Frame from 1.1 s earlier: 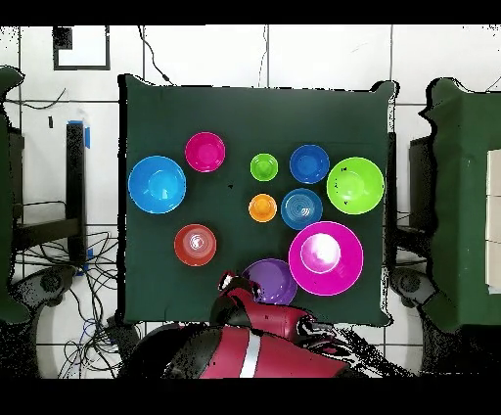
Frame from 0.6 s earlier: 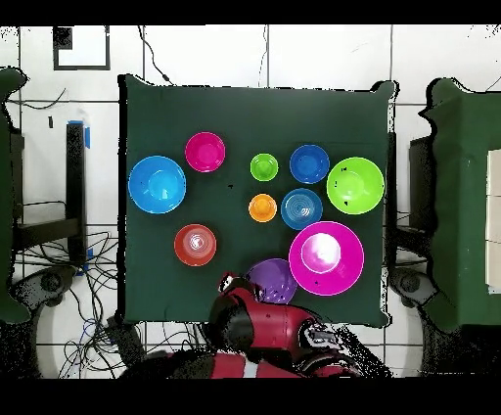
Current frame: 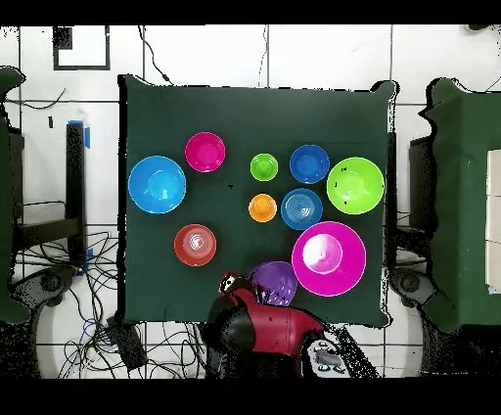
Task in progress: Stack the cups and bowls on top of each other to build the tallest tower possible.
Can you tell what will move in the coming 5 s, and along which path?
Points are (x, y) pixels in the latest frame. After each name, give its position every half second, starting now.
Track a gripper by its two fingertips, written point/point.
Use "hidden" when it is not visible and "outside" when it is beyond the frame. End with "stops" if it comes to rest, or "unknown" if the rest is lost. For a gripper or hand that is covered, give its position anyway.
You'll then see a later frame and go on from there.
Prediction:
purple bowl: (272, 286) (275, 288) (277, 290) (281, 292) (298, 294) (323, 288) (339, 272) (334, 251) (322, 236) (316, 236) (322, 240)
gripper: (248, 275)/(248, 275) (249, 277)/(249, 277) (249, 280)/(249, 280) (252, 281)/(252, 281) (275, 281)/(275, 281) (301, 274)/(301, 274) (314, 256)/(314, 256) (304, 238)/(304, 238) (293, 230)/(293, 230) (290, 235)/(290, 235) (300, 243)/(300, 243)

